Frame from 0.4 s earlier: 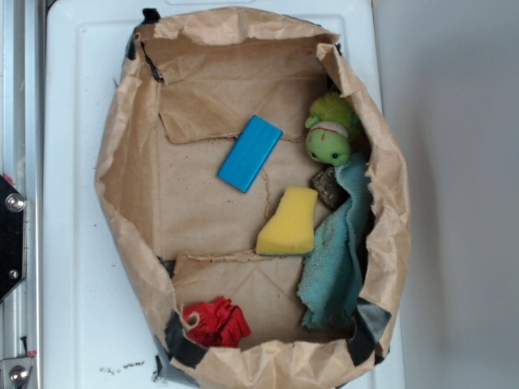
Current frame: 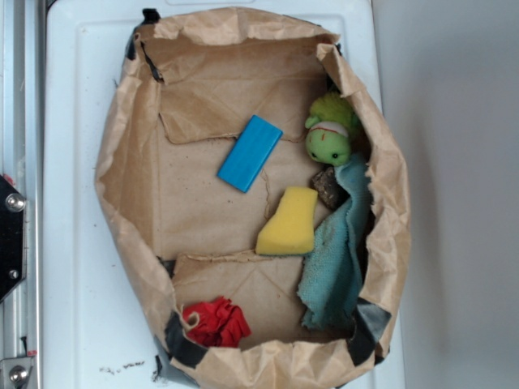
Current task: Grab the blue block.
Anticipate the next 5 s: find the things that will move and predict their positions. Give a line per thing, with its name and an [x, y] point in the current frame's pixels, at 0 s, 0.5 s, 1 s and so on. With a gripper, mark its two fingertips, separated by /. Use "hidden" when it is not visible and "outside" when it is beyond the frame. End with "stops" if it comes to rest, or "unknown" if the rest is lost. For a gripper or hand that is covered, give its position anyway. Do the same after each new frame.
black robot gripper: outside outside outside [237, 134]/[264, 222] [242, 139]/[272, 223] [241, 149]/[283, 218] [236, 135]/[284, 190] [234, 130]/[283, 186] [221, 134]/[272, 187] [225, 136]/[277, 189] [247, 141]/[294, 189]

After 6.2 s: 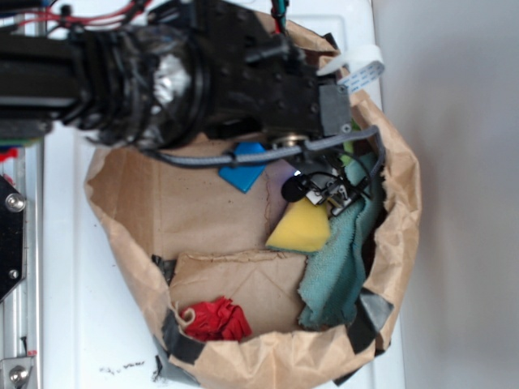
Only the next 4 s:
blue rectangular block: [250, 153] [250, 153] [250, 153] [250, 153] [249, 153] [248, 153] [237, 158] [213, 171] [183, 182]
yellow sponge: [302, 221] [290, 232] [283, 239] [283, 239] [283, 239] [283, 239] [282, 241] [281, 246] [281, 247]
green plush toy: [334, 130] [332, 130] [330, 130] [330, 130] [329, 129] [325, 126] [311, 131] [286, 152] [273, 157]
black robot gripper: [280, 146]/[310, 183] [232, 149]/[274, 198] [209, 148]/[259, 201] [224, 139]/[274, 189] [234, 132]/[283, 178] [239, 131]/[281, 172] [239, 138]/[271, 174] [220, 144]/[253, 186] [194, 146]/[229, 203]

